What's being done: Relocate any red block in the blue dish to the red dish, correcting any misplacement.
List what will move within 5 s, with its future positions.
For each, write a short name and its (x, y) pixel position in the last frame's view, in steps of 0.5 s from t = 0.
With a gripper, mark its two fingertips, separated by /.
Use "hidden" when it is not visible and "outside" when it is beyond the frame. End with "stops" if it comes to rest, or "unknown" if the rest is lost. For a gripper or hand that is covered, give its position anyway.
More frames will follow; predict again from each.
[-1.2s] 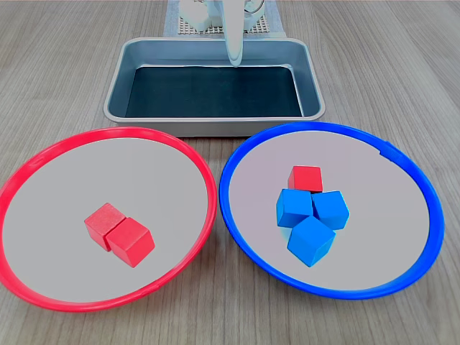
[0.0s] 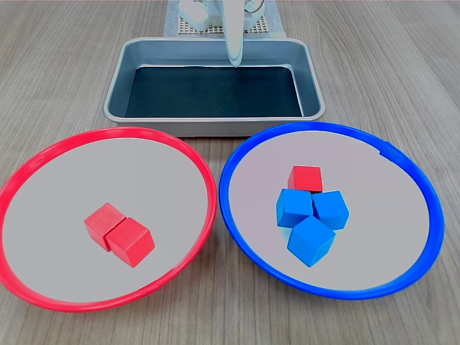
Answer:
red cube: (305, 181) (305, 181) (305, 181) (305, 181) (305, 181) (305, 181) (305, 181) (304, 180) (303, 178) (302, 176) (265, 146)
white robot gripper: (235, 65)/(236, 60) (235, 65)/(236, 60) (230, 51)/(234, 45) (242, 47)/(256, 40) (257, 88)/(305, 83) (265, 146)/(334, 152) (271, 179)/(338, 183) (275, 189)/(334, 187) (277, 188)/(329, 187) (279, 187)/(324, 187) (244, 158)/(288, 163)

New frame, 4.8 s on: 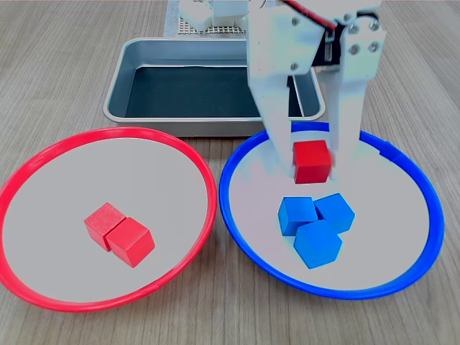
red cube: (312, 162) (195, 121) (130, 172) (143, 188) (135, 200) (136, 206) (142, 211) stops
white robot gripper: (290, 172)/(334, 177) (175, 137)/(218, 142) (120, 168)/(146, 196) (133, 181)/(156, 209) (123, 192)/(150, 221) (123, 176)/(167, 202) (141, 97)/(165, 98) (231, 37)/(235, 33) (240, 50)/(241, 40) (241, 62)/(241, 56) (240, 65)/(240, 60)

